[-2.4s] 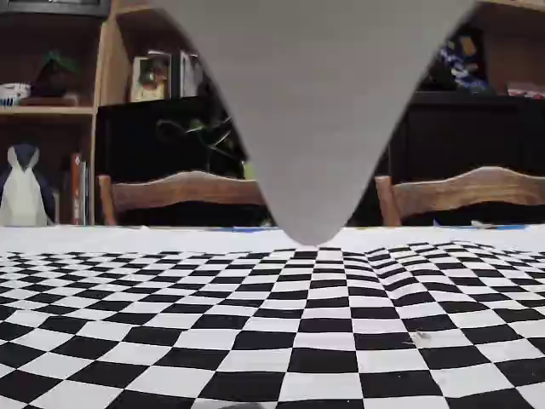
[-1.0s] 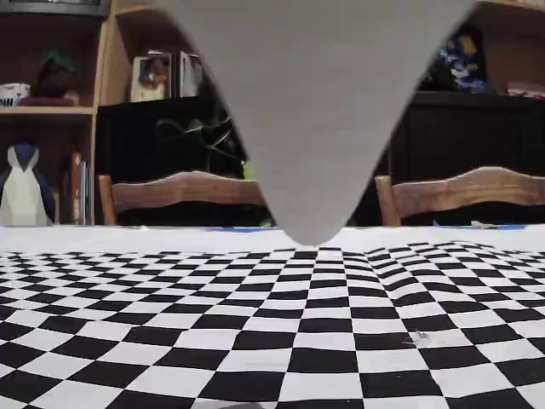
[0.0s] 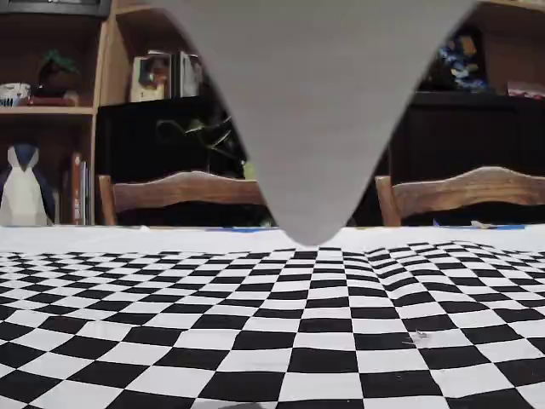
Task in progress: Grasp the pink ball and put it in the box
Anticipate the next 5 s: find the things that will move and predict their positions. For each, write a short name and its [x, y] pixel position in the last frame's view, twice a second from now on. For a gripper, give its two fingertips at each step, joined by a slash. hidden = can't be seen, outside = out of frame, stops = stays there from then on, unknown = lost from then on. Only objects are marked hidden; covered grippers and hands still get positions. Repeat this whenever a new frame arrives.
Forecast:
white robot gripper: [308, 240]/[313, 244] [308, 240]/[313, 244] [308, 240]/[313, 244] [308, 240]/[313, 244] [307, 234]/[312, 238] [307, 229]/[311, 232] outside outside outside outside outside

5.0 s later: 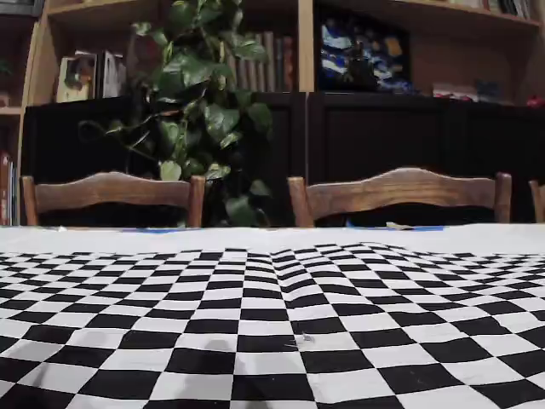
pink faceted ball: hidden hidden hidden hidden hidden hidden [321, 324] [300, 324] [283, 324] [269, 324] [255, 325]

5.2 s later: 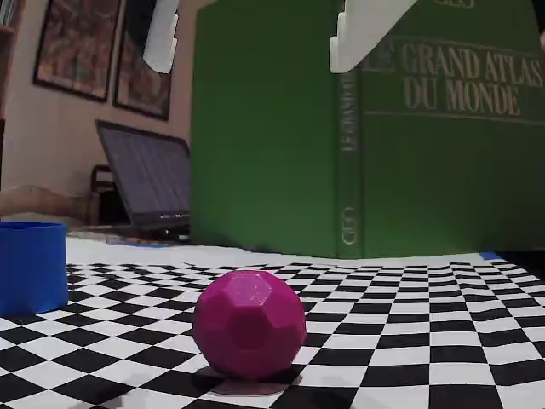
white robot gripper: [162, 70]/[337, 71] [159, 101]/[339, 103] [156, 134]/[341, 136] [153, 170]/[343, 173] [152, 195]/[343, 198] [151, 216]/[344, 220] [152, 237]/[344, 242] [155, 253]/[343, 258] [159, 270]/[342, 275] [162, 286]/[341, 291] [163, 301]/[341, 307]

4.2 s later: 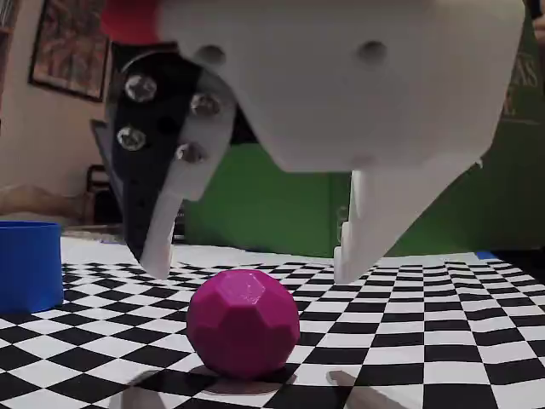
pink faceted ball: [243, 325] [246, 324] [249, 323] [252, 323] [255, 324] [255, 324] [255, 324] [255, 324] [255, 324] [265, 322] [283, 295]
white robot gripper: [161, 276]/[341, 281] [162, 292]/[341, 297] [164, 308]/[341, 314] [165, 319]/[340, 325] [166, 326]/[340, 332] [170, 322]/[339, 328] [174, 321]/[338, 326] [178, 324]/[338, 329] [182, 327]/[339, 331] [197, 330]/[340, 332] [223, 309]/[342, 309]

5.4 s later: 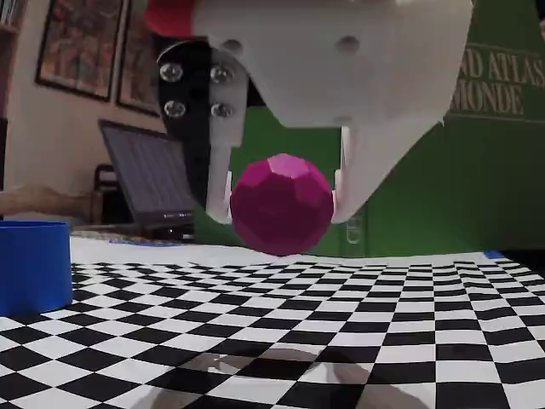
pink faceted ball: [282, 204] [281, 142] [280, 99] [280, 86] [279, 73] [279, 66] [279, 67] [279, 77] [278, 86] [279, 96] [281, 104]
white robot gripper: [225, 222]/[338, 222] [226, 158]/[334, 158] [227, 115]/[331, 114] [227, 103]/[330, 101] [227, 90]/[330, 89] [227, 83]/[330, 81] [227, 84]/[330, 82] [227, 93]/[329, 91] [227, 102]/[328, 100] [229, 112]/[327, 110] [233, 120]/[327, 118]

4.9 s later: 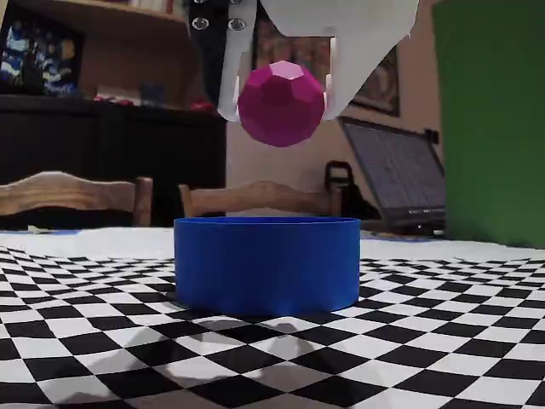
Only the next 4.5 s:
pink faceted ball: [281, 104] [281, 106] [282, 119] [283, 135] [284, 151] [284, 163] [284, 175] [284, 180] stops
white robot gripper: [232, 119]/[327, 118] [235, 121]/[325, 119] [237, 133]/[324, 132] [240, 148]/[323, 147] [243, 162]/[323, 162] [243, 174]/[322, 173] [244, 185]/[321, 185] [245, 190]/[321, 190] stops

